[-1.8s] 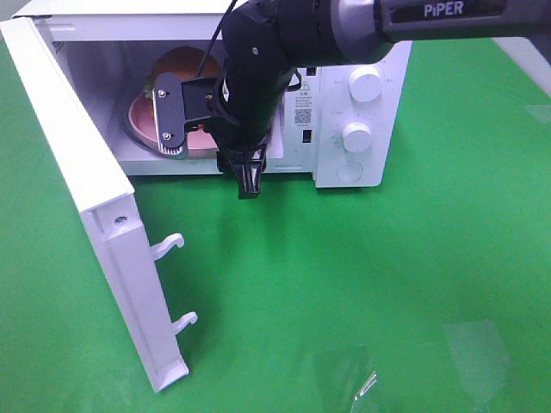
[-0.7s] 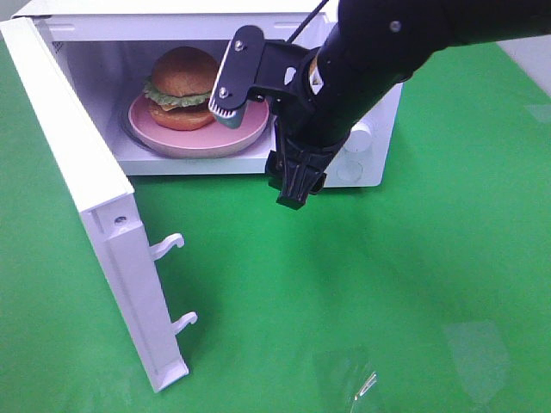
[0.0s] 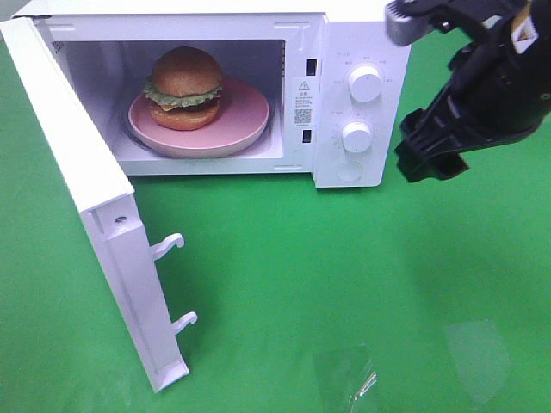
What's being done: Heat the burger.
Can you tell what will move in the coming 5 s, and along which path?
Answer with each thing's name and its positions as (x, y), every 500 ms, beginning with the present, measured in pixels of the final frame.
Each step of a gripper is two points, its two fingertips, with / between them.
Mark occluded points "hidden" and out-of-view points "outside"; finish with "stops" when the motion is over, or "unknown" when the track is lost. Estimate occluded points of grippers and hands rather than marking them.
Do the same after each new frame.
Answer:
right gripper: (405, 161)/(408, 125) (520, 163)/(514, 122) outside outside outside outside outside outside outside outside outside

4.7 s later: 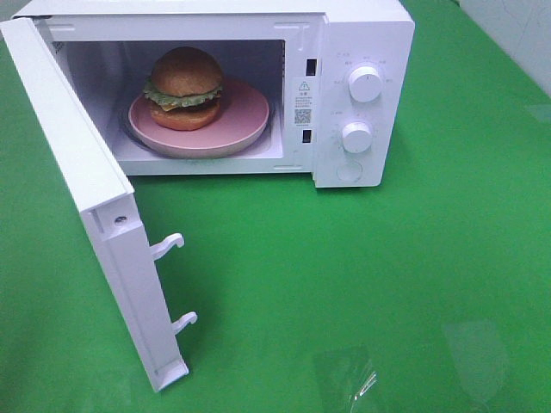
white microwave door: (91, 186) (91, 186) (91, 186) (91, 186) (117, 175) (158, 140) (175, 120) (177, 115) (178, 111) stops
left gripper: outside outside outside outside (47, 120)/(51, 131) (105, 118)/(108, 127) (153, 109)/(156, 117) (199, 95)/(202, 102) (245, 81)/(248, 88) (272, 81)/(274, 88) (287, 93)/(295, 104)

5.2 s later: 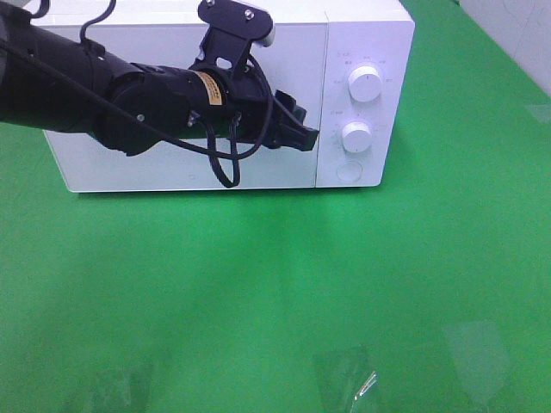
left gripper: (290, 101)/(302, 114) (267, 154)/(280, 162) (146, 143)/(155, 152) (24, 132)/(30, 143) outside outside outside outside outside outside outside

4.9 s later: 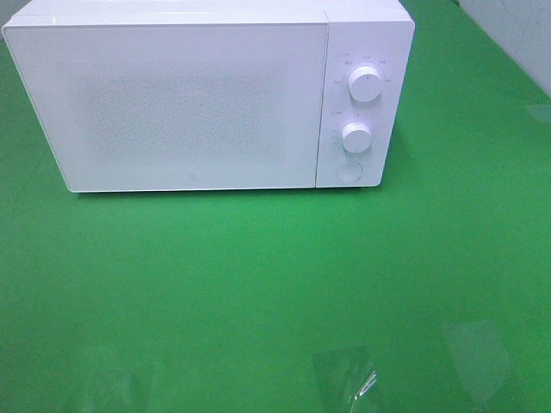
right gripper: outside outside outside outside outside (529, 79)/(549, 96) (464, 98)/(525, 107) (399, 127)/(460, 134) (356, 127)/(415, 132) (333, 128)/(392, 131) (324, 137)/(383, 138)

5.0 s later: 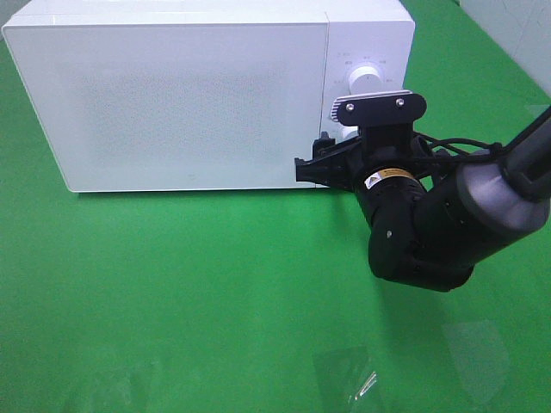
right gripper: (324, 137)/(383, 138) (328, 135)/(382, 137) (333, 135)/(377, 137) (339, 136)/(371, 137) (342, 134)/(370, 140) (346, 129)/(365, 146) (354, 123)/(356, 151) (355, 123)/(354, 151) (355, 123)/(354, 152) (354, 110)/(361, 161) (347, 117)/(375, 146)

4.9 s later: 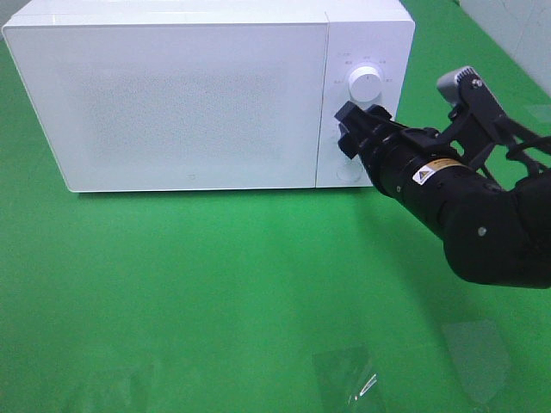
right gripper: (345, 114)/(373, 153) (355, 129)/(382, 119) (410, 142)/(460, 109) (512, 216)/(536, 202) outside outside outside outside outside outside (545, 60)/(549, 79)

